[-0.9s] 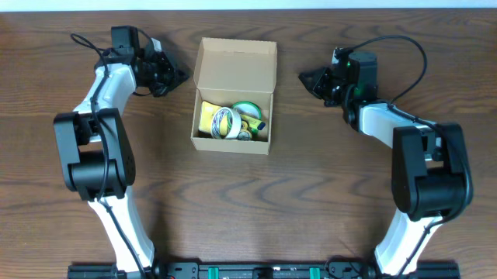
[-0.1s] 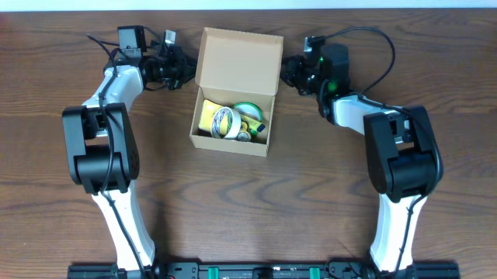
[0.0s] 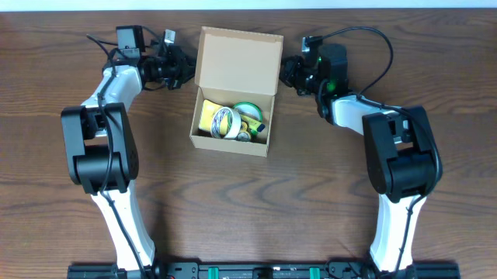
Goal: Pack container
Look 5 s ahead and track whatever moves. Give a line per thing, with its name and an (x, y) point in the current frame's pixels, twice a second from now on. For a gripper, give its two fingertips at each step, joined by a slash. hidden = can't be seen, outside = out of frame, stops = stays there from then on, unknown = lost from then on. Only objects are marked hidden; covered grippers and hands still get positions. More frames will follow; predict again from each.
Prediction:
cardboard box with hinged lid: (236, 92) (234, 95) (230, 120) (230, 120) stops
robot's left gripper: (206, 65)/(206, 64) (201, 66)/(201, 65) (194, 88)/(194, 88) (164, 92)/(166, 91) (135, 93)/(136, 93) (134, 98)/(135, 98) (111, 104)/(151, 92) (96, 123)/(142, 113) (105, 178)/(151, 170) (106, 181)/(151, 173) (108, 171)/(155, 172)
robot's right gripper: (269, 63)/(269, 63) (263, 61)/(263, 61) (251, 72)/(251, 72) (233, 109)/(233, 109) (236, 121)/(236, 121) (230, 134)/(230, 134) (210, 133)/(238, 115) (273, 119)/(310, 97) (328, 188)/(368, 170) stops

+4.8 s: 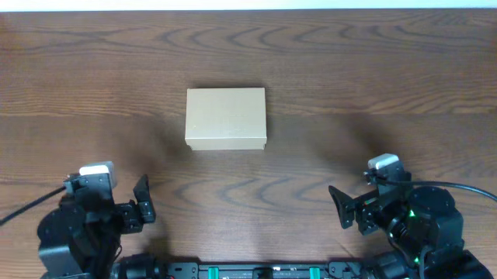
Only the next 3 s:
robot's left gripper: (96, 178)/(145, 175) (126, 179)/(168, 185) (129, 186)/(168, 191) (126, 191)/(165, 192) stops
robot's right gripper: (330, 188)/(371, 171) (330, 188)/(371, 171) (330, 188)/(371, 171) (330, 188)/(371, 171) (330, 188)/(371, 171) (346, 181)/(387, 175) (344, 188)/(384, 183)

